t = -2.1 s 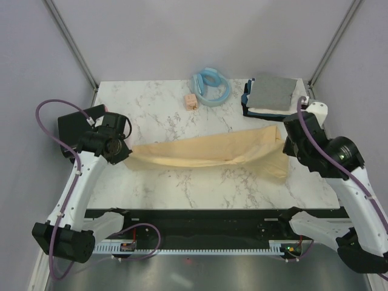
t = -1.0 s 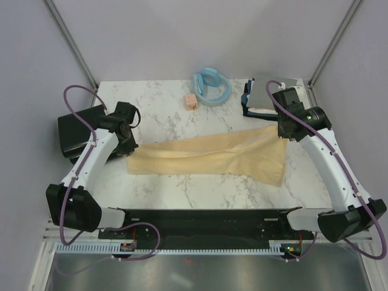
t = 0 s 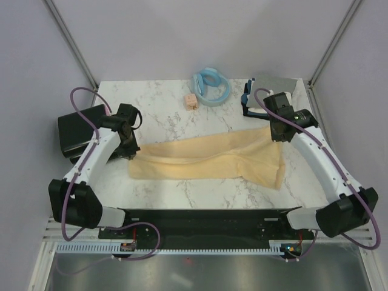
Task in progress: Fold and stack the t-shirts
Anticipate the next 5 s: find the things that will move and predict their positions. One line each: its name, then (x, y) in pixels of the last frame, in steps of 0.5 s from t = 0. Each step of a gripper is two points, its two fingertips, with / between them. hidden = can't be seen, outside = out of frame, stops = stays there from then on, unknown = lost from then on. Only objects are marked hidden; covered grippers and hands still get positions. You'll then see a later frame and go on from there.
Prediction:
robot's left gripper: (130, 158)/(130, 158) (134, 151)/(134, 151) (136, 151)/(136, 151) (136, 152)/(136, 152) (131, 148)/(136, 148) (133, 147)/(137, 146) (146, 152)/(151, 152) (153, 160)/(154, 160) (154, 164)/(154, 164) (151, 166)/(151, 166) (150, 167)/(150, 167)
robot's right gripper: (283, 137)/(283, 137) (284, 134)/(284, 134) (279, 131)/(279, 131) (278, 131)/(278, 131) (281, 127)/(284, 126) (285, 119)/(289, 119) (274, 135)/(278, 135) (265, 151)/(268, 151) (270, 159)/(270, 159) (279, 158)/(279, 158) (281, 156)/(281, 156)

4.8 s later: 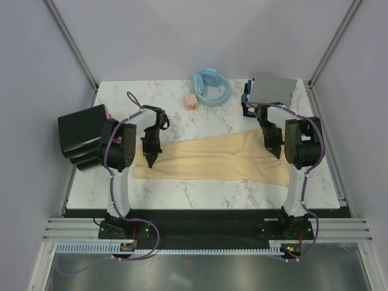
robot's left gripper: (150, 167)/(150, 167) (149, 167)/(149, 167) (145, 165)/(145, 165) (155, 157)/(157, 157) (172, 167)/(173, 167) (173, 169)/(173, 169) (171, 171)/(171, 171) (164, 158)/(165, 158) (143, 151)/(146, 151) (139, 169)/(142, 168) (138, 173)/(141, 172)
robot's right gripper: (279, 158)/(279, 158) (282, 153)/(282, 153) (289, 143)/(290, 143) (284, 151)/(287, 151) (279, 169)/(282, 168) (276, 175)/(276, 175) (281, 174)/(281, 174) (282, 152)/(284, 152) (245, 129)/(248, 128) (204, 137)/(208, 136) (180, 141)/(185, 139)

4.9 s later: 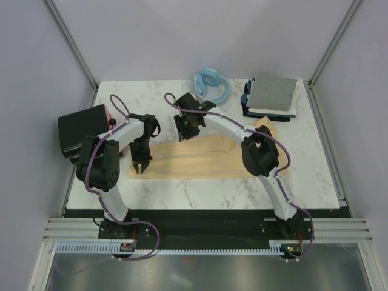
pale yellow t-shirt: (216, 155) (216, 155) (216, 154) (217, 153) (217, 156) (218, 160) (218, 160) (218, 161) (212, 163) (188, 165) (182, 164)
robot's left gripper: (138, 172)/(141, 172) (139, 174)/(140, 174) (140, 175)/(140, 175) (140, 172)/(140, 172) (132, 142)/(133, 142) (143, 154)/(144, 154) (157, 166)/(158, 166) (158, 169)/(158, 169) (155, 180)/(155, 180) (158, 190)/(158, 190) (164, 194)/(164, 194)
robot's right gripper: (181, 140)/(186, 139) (179, 143)/(184, 141) (184, 139)/(187, 138) (182, 137)/(188, 136) (187, 160)/(193, 158) (196, 132)/(205, 130) (242, 153)/(253, 153) (252, 163)/(260, 164) (249, 161)/(249, 161) (206, 152)/(206, 152) (195, 143)/(195, 143)

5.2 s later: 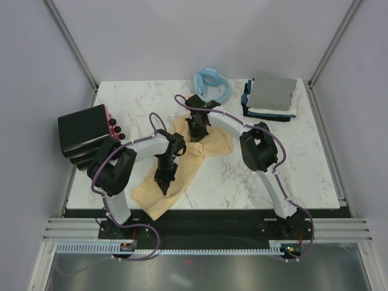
pale yellow t-shirt: (181, 164) (172, 171) (170, 170) (170, 162) (170, 159) (170, 158) (168, 159) (167, 158) (170, 156) (175, 156) (182, 159)
robot's left gripper: (166, 194)/(166, 194) (167, 193)/(167, 193) (166, 195)/(166, 195) (165, 195)/(165, 195) (159, 191)/(159, 191) (155, 196)/(155, 196) (155, 202)/(155, 202) (158, 201)/(158, 201) (167, 196)/(167, 196) (174, 196)/(174, 196) (179, 205)/(179, 205)
robot's right gripper: (193, 144)/(193, 144) (179, 155)/(179, 155) (175, 155)/(175, 155) (181, 137)/(186, 136) (185, 133)/(192, 131) (195, 131)/(202, 129) (202, 142)/(204, 142) (195, 131)/(195, 131) (201, 120)/(201, 120) (205, 120)/(207, 120) (213, 129)/(218, 128)

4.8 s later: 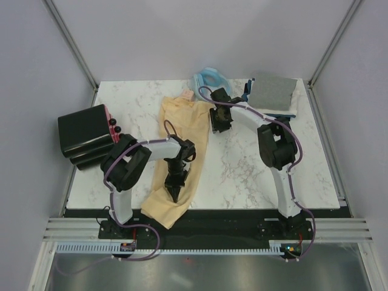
pale yellow t-shirt: (179, 157) (185, 161) (184, 163) (179, 168) (176, 164) (176, 159) (176, 159) (176, 159) (176, 159) (176, 159) (179, 155)
robot's left gripper: (176, 202)/(176, 202) (181, 209)/(181, 209) (183, 209)/(183, 209) (184, 211)/(184, 211) (189, 205)/(189, 205) (199, 186)/(199, 186) (184, 157)/(184, 157) (182, 131)/(182, 131) (172, 127)/(172, 127) (172, 133)/(172, 133) (170, 131)/(170, 131)
robot's right gripper: (214, 132)/(219, 131) (203, 118)/(209, 117) (199, 125)/(201, 124) (182, 133)/(182, 133) (182, 125)/(182, 125) (184, 116)/(190, 115) (180, 107)/(186, 106) (189, 168)/(196, 165) (191, 189)/(198, 185) (190, 196)/(193, 194) (198, 185)/(199, 185)

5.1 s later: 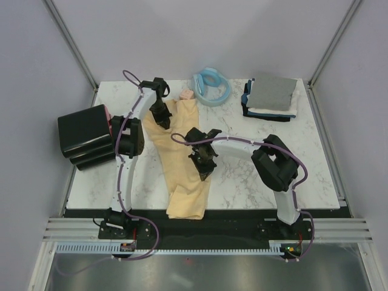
pale yellow t-shirt: (181, 154) (182, 158) (182, 158) (181, 157) (180, 156) (180, 156) (180, 155) (178, 154) (174, 150) (166, 142) (165, 140)
robot's left gripper: (169, 130)/(169, 130) (159, 136)/(159, 136) (159, 127)/(159, 127) (160, 125)/(160, 125) (160, 120)/(160, 120) (158, 123)/(159, 122) (169, 137)/(169, 137) (170, 139)/(170, 139) (163, 129)/(163, 129) (155, 121)/(155, 121) (160, 121)/(161, 120)
robot's right gripper: (203, 179)/(203, 179) (210, 179)/(210, 179) (212, 180)/(213, 179) (204, 173)/(206, 171) (205, 166)/(210, 163) (205, 167)/(212, 163) (201, 180)/(207, 175) (202, 183)/(202, 183) (198, 185)/(198, 185) (187, 180)/(187, 180) (183, 179)/(188, 175)

